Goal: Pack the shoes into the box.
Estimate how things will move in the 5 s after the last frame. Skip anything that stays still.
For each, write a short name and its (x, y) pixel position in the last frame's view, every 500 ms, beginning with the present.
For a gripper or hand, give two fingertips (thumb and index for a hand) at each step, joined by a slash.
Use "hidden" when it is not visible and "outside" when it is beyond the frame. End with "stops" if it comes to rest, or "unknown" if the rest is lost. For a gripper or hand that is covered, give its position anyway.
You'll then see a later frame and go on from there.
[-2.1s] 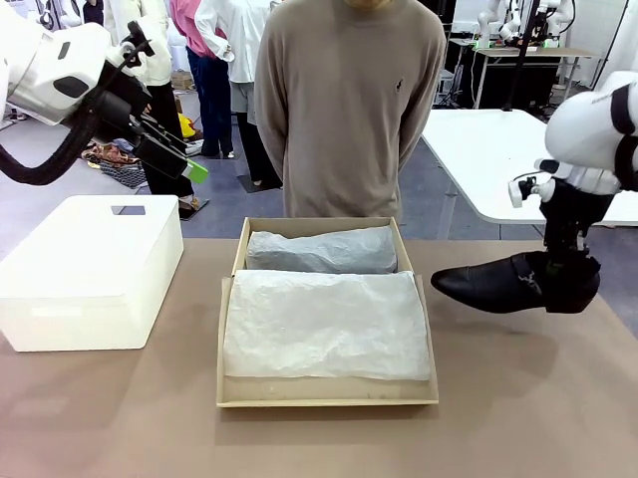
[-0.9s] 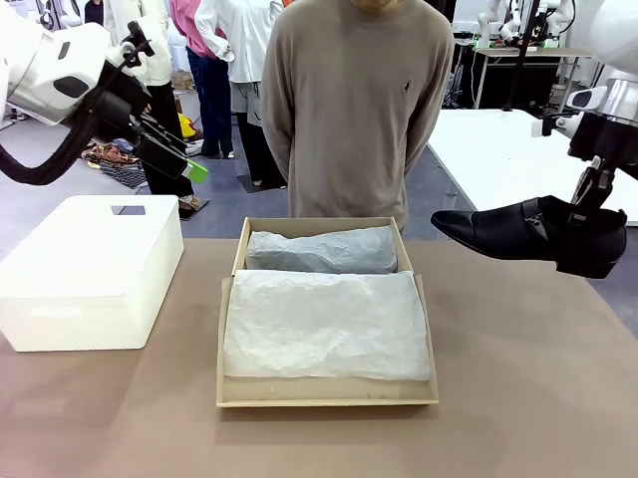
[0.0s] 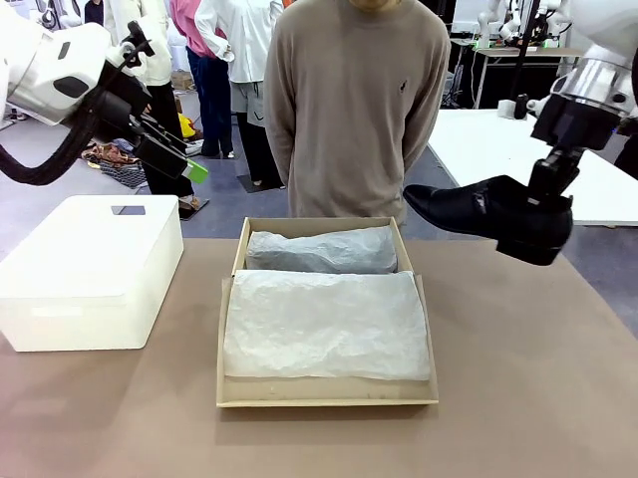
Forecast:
black leather shoe: (493, 214) (462, 207) (446, 202) (444, 202) (420, 198) (391, 193) (377, 197) (376, 199) (367, 206) (354, 211) (346, 212)
robot's right gripper: (528, 223)/(527, 223) (492, 217)/(490, 217) (471, 209)/(469, 209) (472, 211)/(470, 210) (443, 205)/(440, 205) (408, 206)/(406, 205) (393, 208)/(390, 207) (396, 207)/(394, 206) (370, 217)/(368, 215) (341, 220)/(340, 218) (320, 222)/(320, 221)

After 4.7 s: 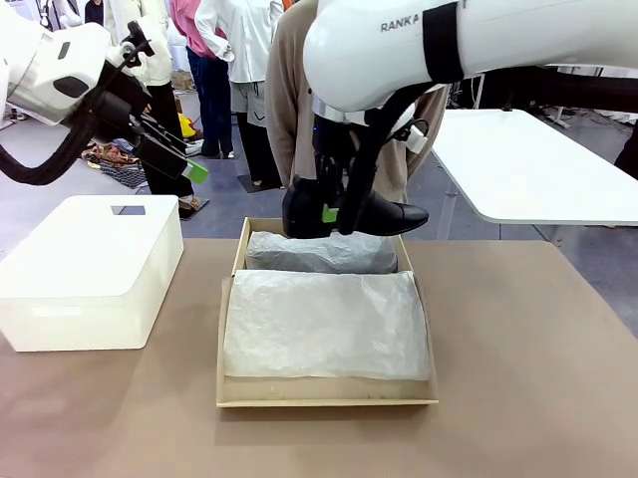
black leather shoe: (350, 211) (344, 213) (340, 220) (327, 232) (324, 236) (323, 242) (322, 248) (319, 254) (319, 260) (319, 276) (319, 276)
white tissue paper sheet: (326, 325) (326, 325) (326, 325) (326, 325) (326, 325) (326, 325) (326, 325) (326, 325) (327, 322) (331, 311) (333, 309)
robot's right gripper: (329, 221)/(328, 219) (322, 222)/(322, 221) (316, 230)/(316, 228) (296, 241)/(296, 240) (294, 242)/(294, 240) (291, 248)/(291, 246) (290, 255)/(290, 254) (286, 265)/(286, 263) (284, 266)/(285, 261) (279, 260)/(282, 240) (281, 248)/(286, 220)

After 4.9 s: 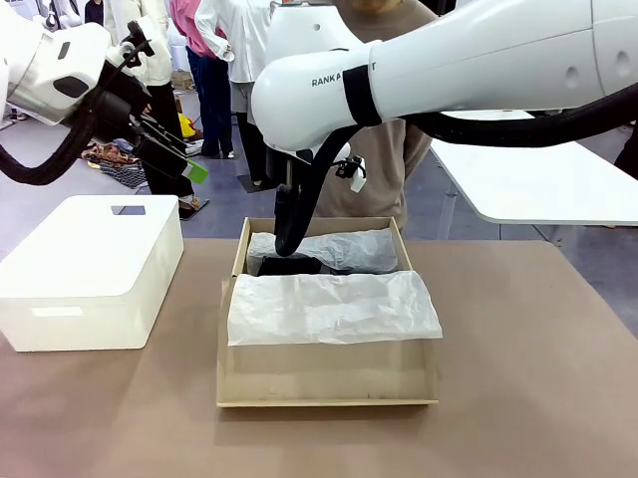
black leather shoe: (319, 276) (319, 276) (319, 276) (319, 276) (319, 276) (321, 270) (328, 248) (326, 245) (325, 258) (324, 271) (324, 271)
hand on the left: outside outside outside (300, 228)/(290, 244) (315, 245)/(302, 265) (312, 248)/(303, 261) (313, 225)/(304, 238) (324, 231)/(313, 241) (322, 253)/(310, 262) (319, 274)/(307, 283) (315, 287)/(303, 300)
robot's right gripper: (281, 248)/(286, 220) (281, 250)/(286, 222) (285, 249)/(288, 220) (365, 227)/(344, 200) (448, 208)/(402, 192) (455, 207)/(407, 192) (454, 207)/(406, 193) (476, 194)/(421, 190) (482, 186)/(434, 186) (494, 195)/(454, 200) (494, 196)/(454, 201)

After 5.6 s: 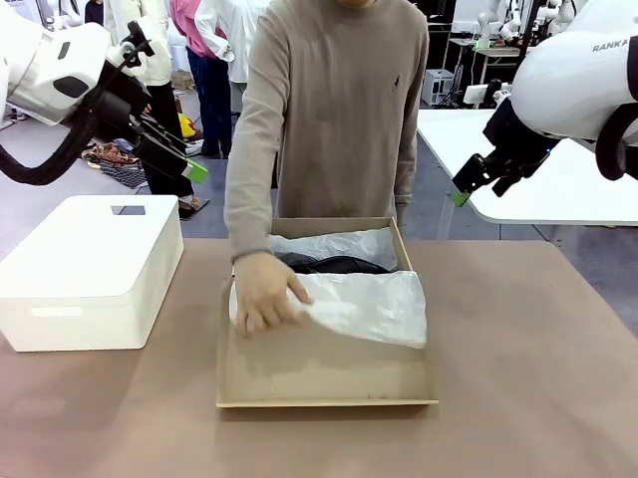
white tissue paper sheet: (331, 306) (325, 235) (325, 241) (324, 251) stops
hand on the left: (310, 302)/(298, 322) (308, 196)/(307, 205) (310, 207)/(307, 219) (311, 230)/(301, 239) (309, 218)/(297, 227) (311, 158)/(306, 172) (297, 207)/(290, 217) outside outside outside outside
hand on the right: outside (377, 162)/(381, 172) (370, 203)/(366, 219) (345, 199)/(353, 225) (347, 194)/(365, 226) (389, 174)/(397, 184) (399, 223)/(404, 233) outside outside outside outside
robot's right gripper: (494, 196)/(456, 203) (484, 207)/(462, 220) (481, 223)/(481, 235) (477, 230)/(478, 234) (478, 228)/(478, 228) (474, 230)/(474, 230) (466, 254)/(466, 254) (457, 277)/(457, 277) (457, 277)/(458, 277) (456, 283)/(456, 283) (443, 303)/(443, 304)

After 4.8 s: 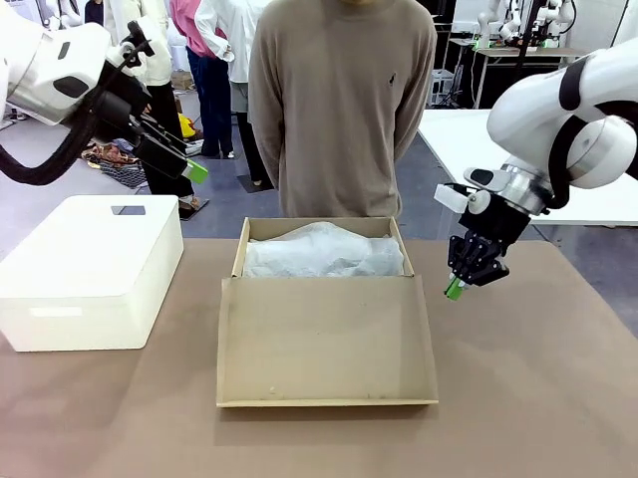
cardboard shoebox lid: (327, 342) (327, 342) (327, 342) (327, 342) (327, 342) (327, 342) (327, 340) (328, 333) (327, 308) (326, 265) (325, 228)
robot's right gripper: (449, 297)/(449, 297) (439, 311)/(439, 311) (434, 321)/(434, 321) (426, 327)/(426, 327) (417, 333)/(417, 333) (415, 338)/(415, 339) (417, 340)/(417, 340) (420, 334)/(420, 334) (416, 313)/(417, 313) (414, 288)/(414, 288) (410, 263)/(410, 264)

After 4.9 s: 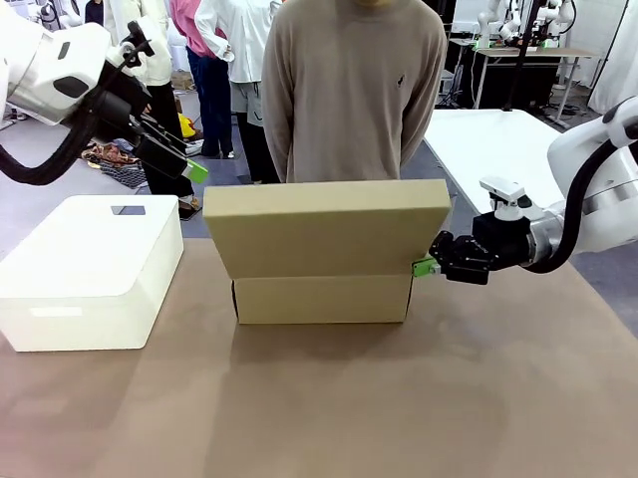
cardboard shoebox lid: (325, 230) (324, 219) (322, 232) (322, 245) stops
robot's left gripper: (203, 177)/(185, 151) (203, 177)/(185, 151) (203, 177)/(185, 151) (203, 177)/(185, 151) (203, 177)/(185, 151) (203, 177)/(185, 151) (203, 177)/(185, 151) (205, 180)/(186, 154) (235, 194)/(211, 172) (264, 203)/(248, 191) (273, 197)/(270, 195)
robot's right gripper: (411, 268)/(411, 268) (407, 250)/(407, 250) (397, 228)/(397, 228) (392, 219)/(393, 219) (393, 223)/(393, 223) (393, 223)/(393, 223) (403, 204)/(403, 204) (415, 202)/(413, 204) (440, 197)/(429, 205) (461, 200)/(440, 215) (471, 203)/(448, 222)

